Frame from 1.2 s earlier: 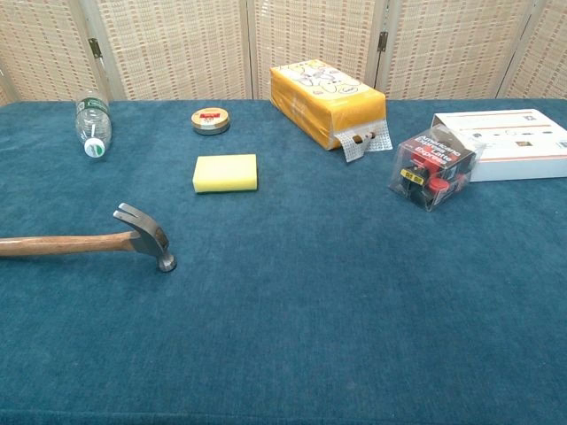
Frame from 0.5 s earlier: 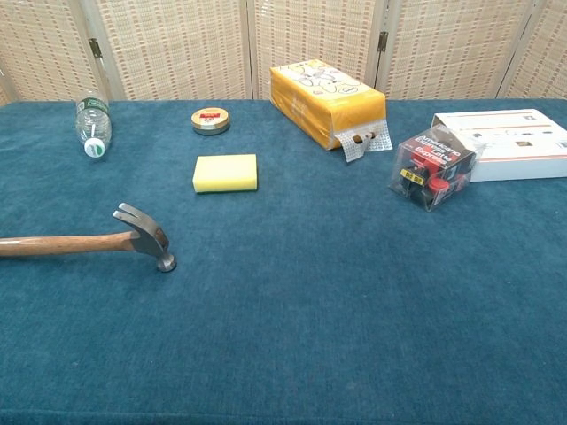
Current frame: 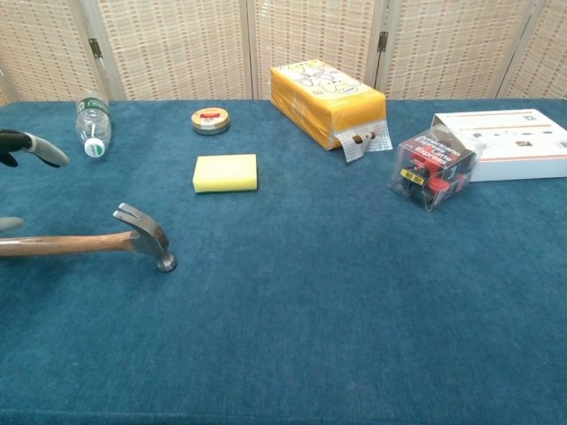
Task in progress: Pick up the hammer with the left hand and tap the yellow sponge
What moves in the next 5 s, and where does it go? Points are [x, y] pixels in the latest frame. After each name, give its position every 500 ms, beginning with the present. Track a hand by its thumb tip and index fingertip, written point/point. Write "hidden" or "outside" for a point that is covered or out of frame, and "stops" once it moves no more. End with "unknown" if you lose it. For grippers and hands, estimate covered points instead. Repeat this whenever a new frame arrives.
wooden-handled claw hammer: [89, 243] [89, 243] [89, 243] [89, 243] [89, 243] [89, 241] [89, 235] [93, 226] [107, 202] [123, 144] [137, 127]
left robot hand: [22, 221]/[67, 163] [70, 253]/[113, 202] [82, 267]/[114, 227] [83, 270]/[113, 238] [84, 254]/[108, 240] [84, 251]/[99, 243] [81, 243]/[95, 246] [87, 234]/[102, 238] [105, 210]/[121, 213] [128, 152]/[145, 157] [151, 135]/[163, 138]

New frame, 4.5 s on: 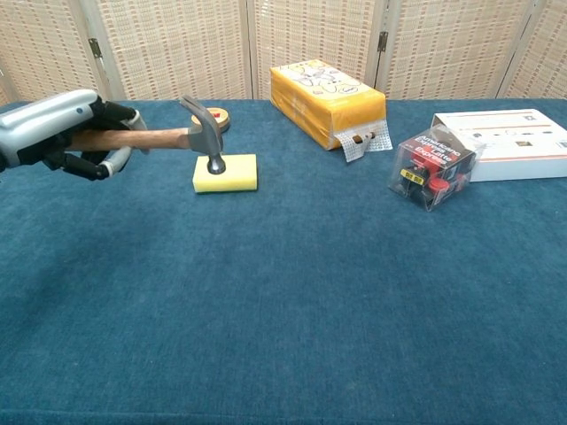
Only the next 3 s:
wooden-handled claw hammer: [124, 139] [138, 127] [140, 116] [141, 127] [136, 140] [117, 172] [103, 216]
left robot hand: [129, 147]/[146, 151] [153, 134]/[164, 137] [156, 123]/[167, 127] [159, 134]/[169, 139] [153, 147]/[164, 152] [127, 168]/[149, 139] [109, 202]/[139, 134]

